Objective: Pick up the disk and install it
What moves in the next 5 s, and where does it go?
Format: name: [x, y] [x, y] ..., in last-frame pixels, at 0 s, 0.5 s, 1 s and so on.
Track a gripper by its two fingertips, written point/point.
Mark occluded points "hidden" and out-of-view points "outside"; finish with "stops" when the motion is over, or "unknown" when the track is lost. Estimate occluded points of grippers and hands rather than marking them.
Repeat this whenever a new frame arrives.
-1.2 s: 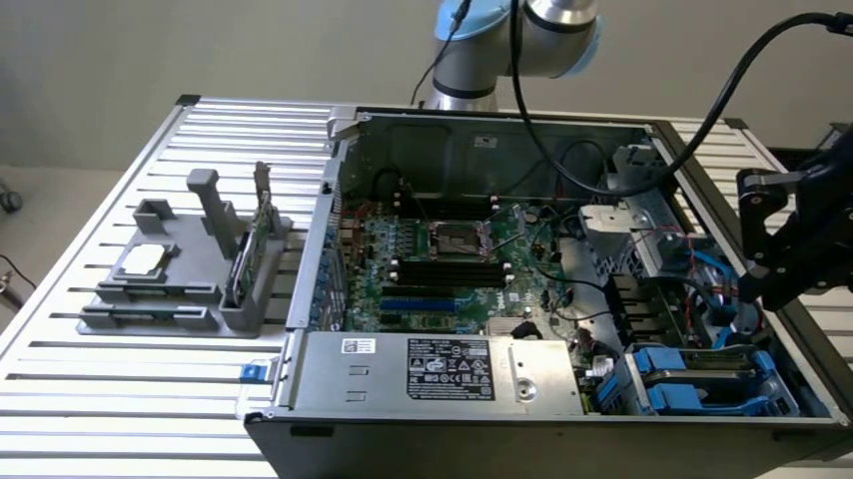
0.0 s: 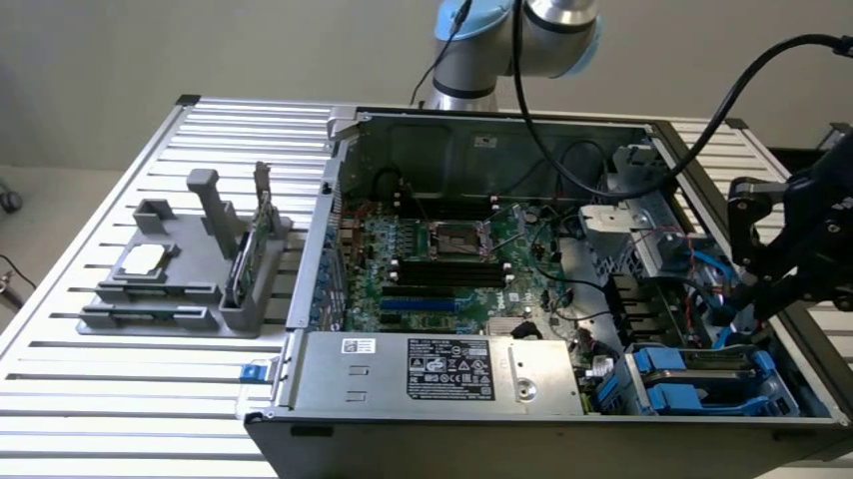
gripper: [752, 313]/[733, 304] [748, 317]/[730, 307] [751, 318]/[733, 307] [757, 318]/[739, 307] [756, 320]/[738, 310] [755, 324]/[737, 313] [755, 325]/[737, 314] [760, 333]/[742, 321] [764, 339]/[746, 327] [761, 332]/[744, 320] [761, 331]/[744, 318]

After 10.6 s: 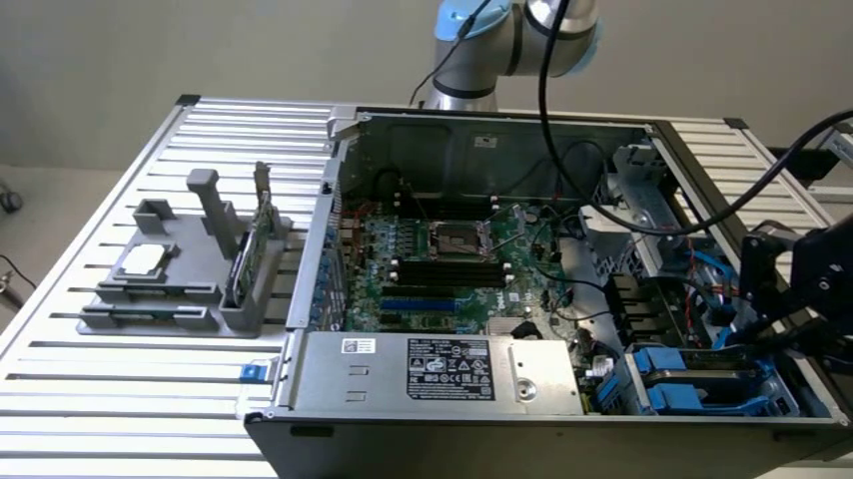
gripper: [753, 351]/[738, 337] [752, 350]/[738, 336] [752, 351]/[737, 337] [747, 347]/[740, 340] [747, 347]/[739, 340] [745, 343]/[739, 336] [739, 339]/[733, 332] [734, 338]/[728, 331] [730, 337]/[724, 330] stops

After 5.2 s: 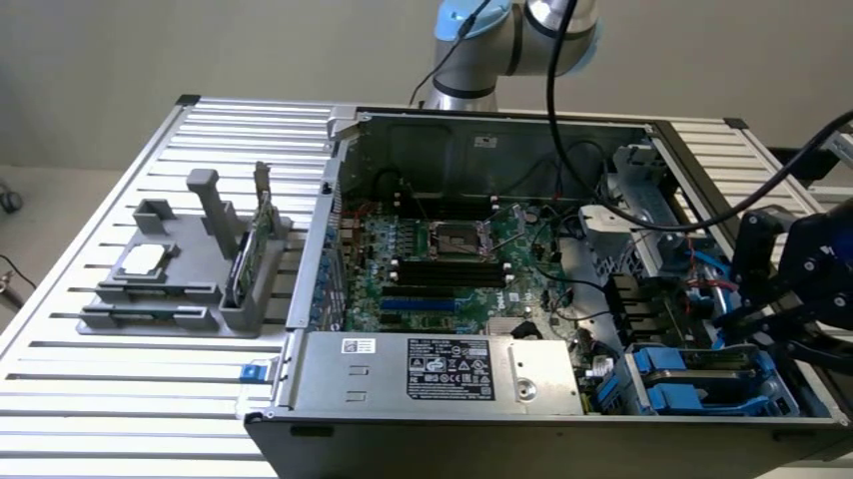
gripper: [725, 335]/[720, 328] [721, 334]/[716, 327] [715, 333]/[711, 326] [712, 334]/[708, 326] [714, 339]/[710, 331] [716, 345]/[712, 337] stops

